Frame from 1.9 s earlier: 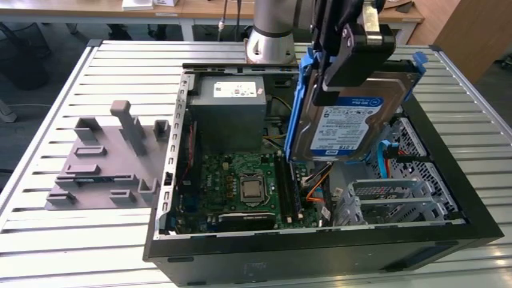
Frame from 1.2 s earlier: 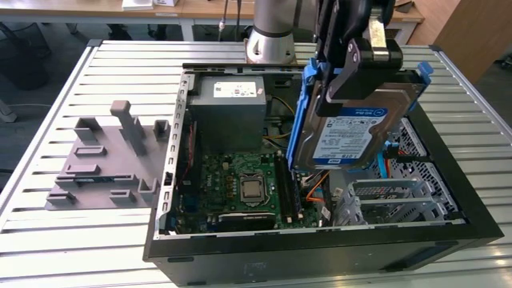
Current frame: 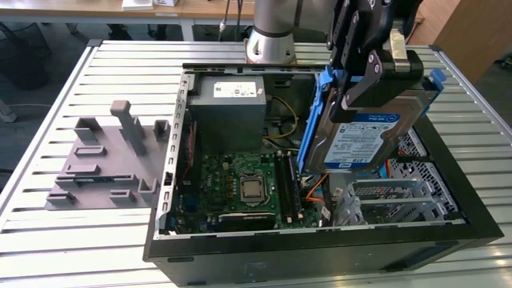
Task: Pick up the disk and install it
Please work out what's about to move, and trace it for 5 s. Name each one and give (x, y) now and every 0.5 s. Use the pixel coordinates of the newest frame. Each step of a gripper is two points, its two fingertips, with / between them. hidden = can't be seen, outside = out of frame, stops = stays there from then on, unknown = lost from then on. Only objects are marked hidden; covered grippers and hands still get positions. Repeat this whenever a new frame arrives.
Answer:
hard disk in blue caddy: (367, 124) (370, 129) (376, 133) (384, 136) (391, 138) (396, 140) (398, 142) (402, 144) (407, 146) (415, 147) (420, 147)
gripper: (333, 100)/(339, 119) (335, 106)/(341, 125) (344, 110)/(350, 129) (353, 113)/(359, 132) (360, 116)/(367, 135) (364, 116)/(371, 136) (365, 118)/(372, 138) (368, 121)/(375, 141) (376, 122)/(384, 142) (384, 123)/(392, 142) (388, 124)/(397, 143)

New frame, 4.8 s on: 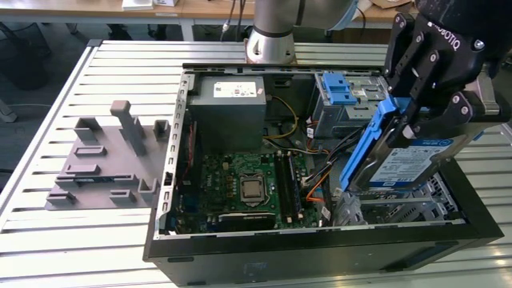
hard disk in blue caddy: (419, 147) (421, 148) (425, 148) (430, 149) (435, 149) (437, 151) (437, 152) (435, 154) (434, 155) (432, 157) (430, 158)
gripper: (387, 123)/(396, 143) (390, 124)/(398, 143) (392, 125)/(401, 144) (399, 125)/(408, 145) (404, 126)/(414, 145) (407, 127)/(416, 146) (406, 129)/(415, 148) (404, 130)/(414, 149) (403, 132)/(413, 151) stops

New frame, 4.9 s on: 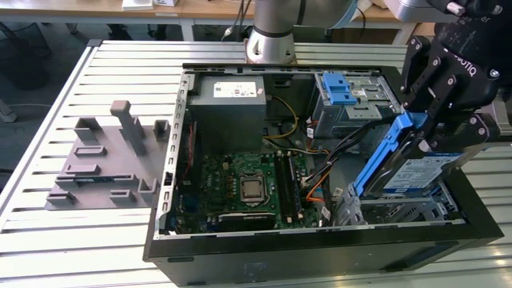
hard disk in blue caddy: (430, 158) (428, 159) (426, 161) (425, 163) (422, 164) (421, 166) (419, 167) (417, 169) (415, 170) (414, 172) (412, 173)
gripper: (401, 135)/(410, 154) (400, 137)/(409, 156) (399, 139)/(408, 157) (397, 140)/(406, 159) (396, 142)/(405, 161) (395, 144)/(403, 162) (394, 146)/(402, 164) (392, 148)/(401, 166) (391, 149)/(399, 168) (390, 151)/(398, 169) (389, 153)/(397, 171)

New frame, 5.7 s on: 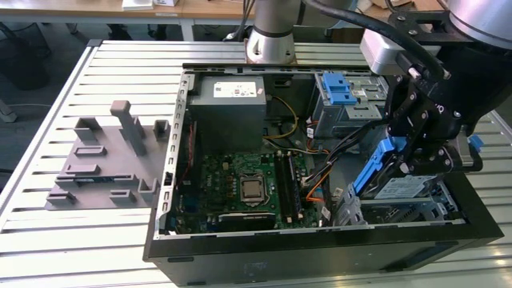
hard disk in blue caddy: (410, 175) (409, 176) (408, 178) (407, 179) (406, 180) (405, 181) (404, 183) (402, 184) (401, 185) stops
gripper: (387, 155)/(395, 173) (386, 157)/(393, 175) (385, 158)/(392, 176) (384, 160)/(391, 178) (383, 162)/(390, 179) (382, 163)/(389, 181) (381, 165)/(388, 182) (380, 166)/(387, 184) (379, 168)/(386, 185) stops

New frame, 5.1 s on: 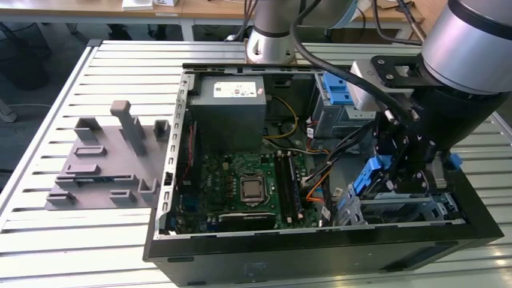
hard disk in blue caddy: (398, 188) (398, 189) (397, 189) (397, 190) (396, 191) (394, 194) (390, 198) (386, 202) (382, 206) stops
gripper: (377, 171)/(383, 189) (376, 172)/(382, 190) (375, 174)/(381, 191) (374, 175)/(381, 192) (374, 175)/(381, 192) (374, 174)/(381, 192) (373, 170)/(383, 196) (374, 174)/(381, 193) (376, 180)/(379, 187) stops

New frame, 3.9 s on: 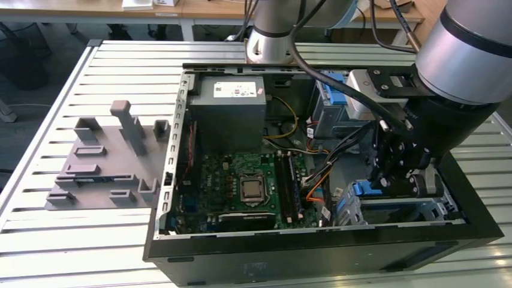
gripper: (376, 179)/(379, 188) (377, 183)/(377, 183) (377, 183)/(377, 184) (377, 183)/(377, 184) (378, 183)/(378, 184) (384, 183)/(384, 183) (386, 182)/(386, 182) (389, 180)/(389, 180) (399, 179)/(399, 179) (403, 179)/(404, 179) (406, 176)/(406, 176)

